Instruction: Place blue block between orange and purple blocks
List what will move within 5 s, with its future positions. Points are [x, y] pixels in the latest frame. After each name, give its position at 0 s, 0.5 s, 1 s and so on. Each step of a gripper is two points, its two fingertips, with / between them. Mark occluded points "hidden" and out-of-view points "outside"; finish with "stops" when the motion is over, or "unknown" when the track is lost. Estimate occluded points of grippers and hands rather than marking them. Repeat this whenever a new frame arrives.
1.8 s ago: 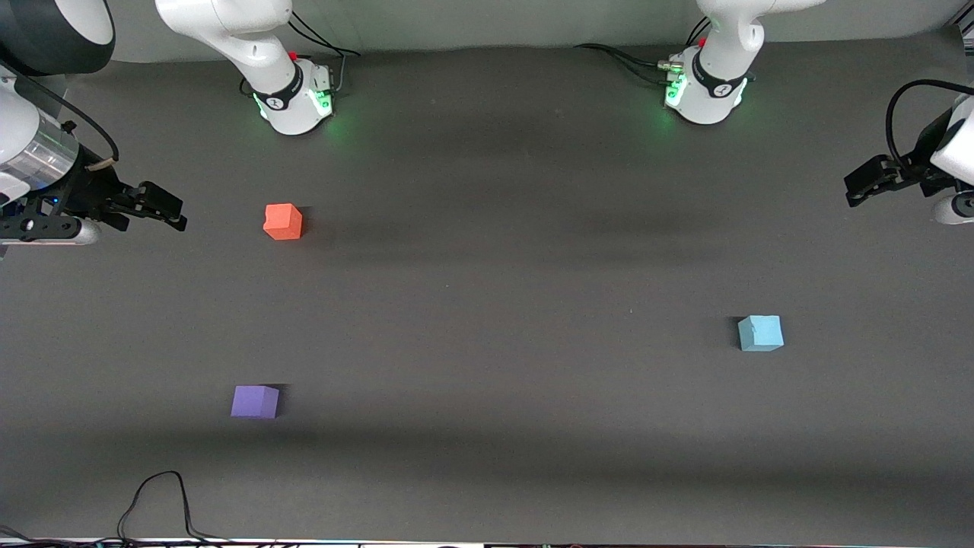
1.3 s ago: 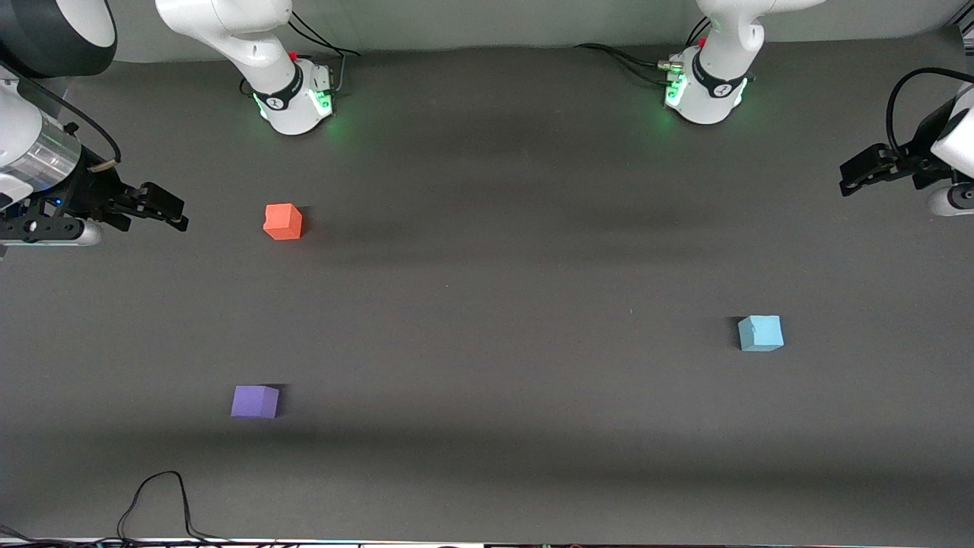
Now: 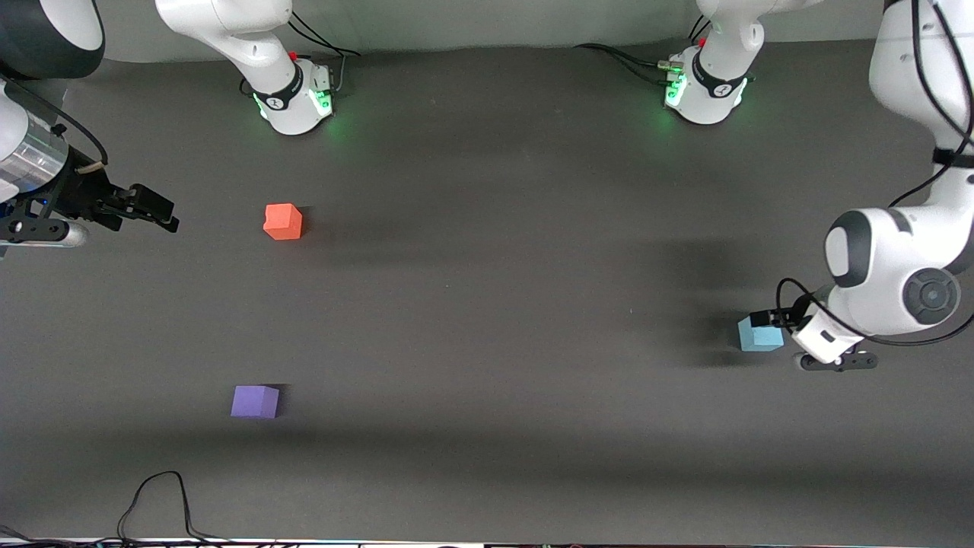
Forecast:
light blue block: [761, 333] [761, 333] [760, 333] [807, 278] [855, 213] [800, 182] [669, 191] [538, 230] [473, 259] [464, 268] [464, 268]
robot's left gripper: [756, 322]/[800, 320] [741, 333]/[783, 331] [746, 333]/[771, 332] [777, 296]/[804, 296] [850, 190]/[885, 188] [827, 181]/[862, 179] [628, 178]/[661, 171] [478, 231]/[506, 225] [456, 264]/[479, 259] [450, 269]/[475, 264] [477, 288]/[521, 275]
robot's right gripper: [122, 226]/[175, 227] [123, 226]/[174, 228] [125, 229]/[176, 231] [127, 230]/[178, 232] [128, 231]/[178, 233] [126, 230]/[176, 232] [129, 230]/[179, 232] [131, 231]/[181, 232] [132, 231]/[182, 233] [135, 233]/[185, 234] [147, 233]/[198, 233]

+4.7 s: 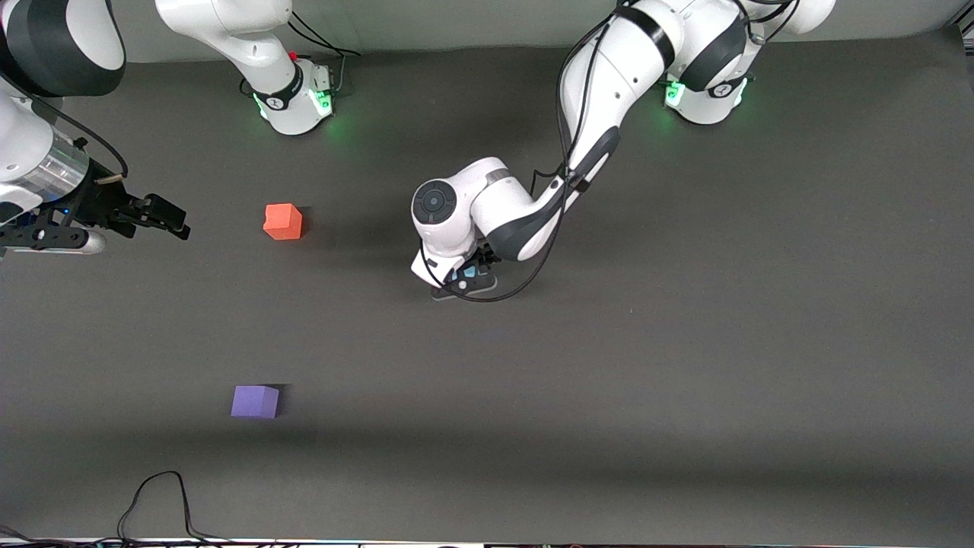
light blue block: [464, 268] [464, 268] [464, 268] [464, 268] hidden [447, 271] [406, 279] [366, 288] [284, 301] [267, 311] [274, 315]
robot's left gripper: [447, 274]/[486, 265] [550, 289]/[602, 275] [725, 241]/[785, 228] [842, 207]/[908, 198] [838, 202]/[905, 198] [836, 199]/[903, 195] stops
robot's right gripper: [136, 233]/[186, 235] [181, 231]/[234, 226] [312, 246]/[364, 231] [409, 272]/[456, 260] [443, 272]/[483, 264] [447, 270]/[483, 264] [451, 275]/[474, 272] [389, 283]/[415, 281] [245, 298]/[272, 298] [258, 312]/[281, 310] [262, 315]/[285, 313]

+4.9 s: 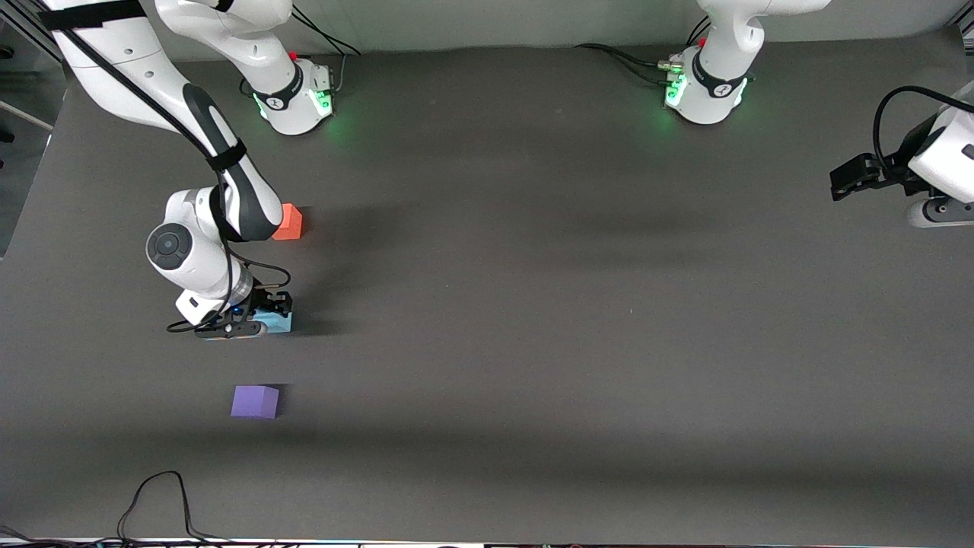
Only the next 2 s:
robot's right gripper: [261, 315]/[284, 313] [265, 315]/[287, 313] [244, 317]/[284, 314] [178, 271]/[226, 269] [118, 210]/[171, 208]

